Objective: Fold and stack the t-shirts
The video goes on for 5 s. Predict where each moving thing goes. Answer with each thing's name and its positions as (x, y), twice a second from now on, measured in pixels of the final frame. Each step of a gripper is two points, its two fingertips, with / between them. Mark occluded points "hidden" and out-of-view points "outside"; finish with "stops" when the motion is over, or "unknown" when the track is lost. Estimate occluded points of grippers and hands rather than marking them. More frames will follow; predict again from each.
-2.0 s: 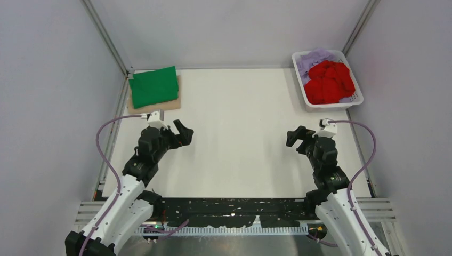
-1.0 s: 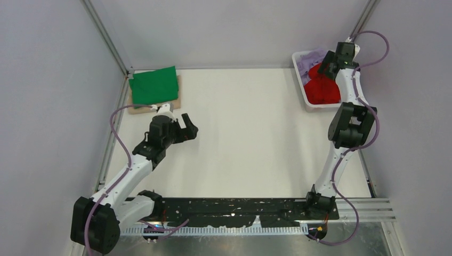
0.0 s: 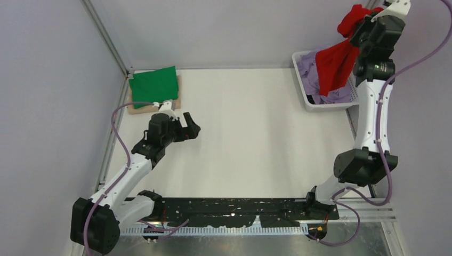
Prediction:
red t-shirt: (342, 51) (307, 68) (252, 117) (223, 128) (218, 127) (218, 127) (218, 127) (218, 125) (218, 126) (210, 125) (221, 148)
robot's left gripper: (181, 130)/(199, 127) (177, 128)/(195, 126) (173, 130)/(191, 128) (170, 141)/(188, 136) (186, 152)/(205, 150) (176, 104)/(191, 96) (181, 112)/(194, 104) (191, 105)/(191, 104) (181, 106)/(181, 105) (139, 98)/(139, 98) (103, 123)/(104, 123)
robot's right gripper: (358, 27)/(360, 28) (300, 34)/(302, 34) (240, 92)/(241, 92) (200, 103)/(214, 103) (241, 118)/(259, 118) (237, 160)/(252, 156) (239, 156)/(252, 154) (244, 155)/(250, 155) (257, 134)/(258, 134) (308, 99)/(308, 99) (357, 100)/(358, 100)

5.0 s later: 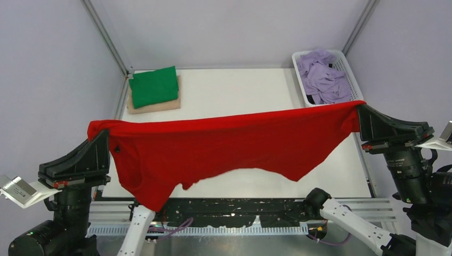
red t-shirt: (221, 148) (226, 149) (230, 149) (230, 149) (233, 139) (236, 126) stops
robot's left gripper: (103, 123)/(103, 124) (157, 92)/(158, 92) (168, 113)/(185, 105) (187, 139)/(204, 132) (197, 129)/(212, 121) (194, 119)/(210, 111) (172, 165)/(191, 160) (180, 177)/(190, 174) (184, 174)/(189, 173) (188, 166)/(188, 165) (187, 164)/(188, 164)
robot's right gripper: (357, 100)/(357, 100) (308, 85)/(309, 85) (274, 100)/(293, 97) (261, 142)/(280, 143) (255, 117)/(272, 122) (264, 104)/(281, 108) (286, 127)/(305, 134) (292, 137)/(312, 144) (295, 137)/(315, 145) (296, 153)/(310, 160) (294, 162)/(300, 165)

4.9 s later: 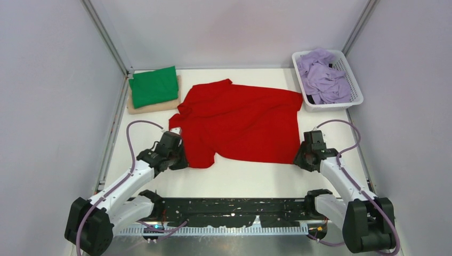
red t-shirt: (237, 124) (237, 124) (239, 118) (231, 119) (226, 152) (230, 169) (234, 162) (233, 158) stops
robot's left gripper: (187, 164)/(188, 164) (187, 164)/(187, 164) (181, 135)/(182, 135) (141, 93)/(142, 93) (65, 105)/(66, 105) (155, 74)/(156, 75) (198, 95)/(199, 95) (190, 87)/(201, 88) (198, 108)/(213, 101) (207, 110)/(220, 100) (216, 91)/(226, 78)
robot's right gripper: (294, 163)/(301, 166) (296, 158)/(299, 159) (302, 134)/(302, 135) (334, 103)/(335, 103) (375, 123)/(376, 123) (341, 107)/(342, 107) (301, 122)/(302, 122) (298, 108)/(304, 110) (284, 110)/(302, 117) (280, 116)/(298, 122) (281, 115)/(299, 121)

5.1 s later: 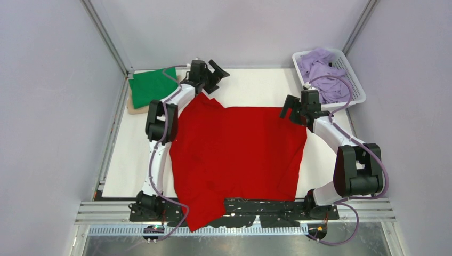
red t-shirt: (233, 156) (233, 156) (233, 156) (233, 155) (233, 153) (233, 152) (232, 150) (231, 138) stops
robot's left gripper: (219, 86)/(228, 74) (208, 101)/(221, 91) (206, 107)/(217, 93) (213, 96)/(223, 82) (214, 93)/(229, 82) (194, 127)/(211, 122) (189, 120)/(205, 112) (187, 104)/(201, 95) (189, 112)/(208, 105) (191, 150)/(210, 144) (189, 148)/(208, 142)
robot's right gripper: (281, 115)/(299, 120) (281, 115)/(299, 121) (282, 116)/(300, 122) (282, 116)/(300, 121) (283, 117)/(301, 123) (273, 134)/(291, 137) (271, 125)/(288, 129) (269, 109)/(286, 113) (261, 136)/(281, 133) (275, 166)/(282, 165) (297, 162)/(298, 162)

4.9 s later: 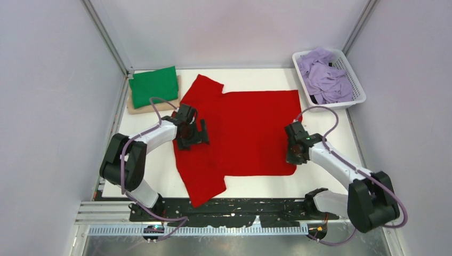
red t-shirt: (231, 135) (233, 135) (234, 135) (234, 135) (234, 135) (234, 135) (234, 135) (234, 135) (235, 132) (235, 127) (236, 122)
robot's left gripper: (190, 148)/(208, 143) (186, 143)/(205, 137) (183, 139)/(202, 133) (183, 189)/(202, 193) (189, 200)/(202, 203) (193, 200)/(193, 201) (194, 199)/(194, 199) (193, 199)/(194, 199) (197, 187)/(197, 187) (201, 155)/(202, 155) (194, 135)/(195, 135)
robot's right gripper: (291, 162)/(292, 162) (310, 164)/(311, 164) (303, 155)/(321, 169) (300, 147)/(318, 160) (302, 149)/(319, 162) (305, 150)/(320, 166) (301, 164)/(312, 177) (302, 167)/(305, 172) (303, 165)/(303, 166) (300, 148)/(301, 149) (301, 136)/(301, 137)

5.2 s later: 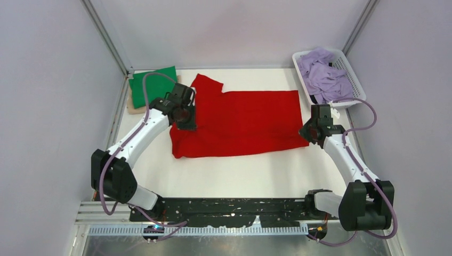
red t-shirt: (236, 121) (235, 118) (235, 118) (235, 118) (236, 131) (237, 148) (237, 154) stops
robot's left gripper: (194, 129)/(195, 129) (193, 112)/(194, 112) (185, 102)/(204, 100) (192, 135)/(210, 130) (192, 149)/(209, 145) (190, 170)/(209, 167) (187, 178)/(207, 175) (191, 149)/(212, 147) (193, 98)/(212, 97) (195, 104)/(212, 103) (200, 106)/(215, 104)
robot's right gripper: (301, 134)/(302, 134) (303, 131)/(304, 131) (301, 114)/(315, 128) (260, 129)/(277, 134) (261, 143)/(279, 147) (262, 167)/(281, 168) (264, 174)/(284, 175) (260, 151)/(280, 151) (280, 129)/(298, 136) stops

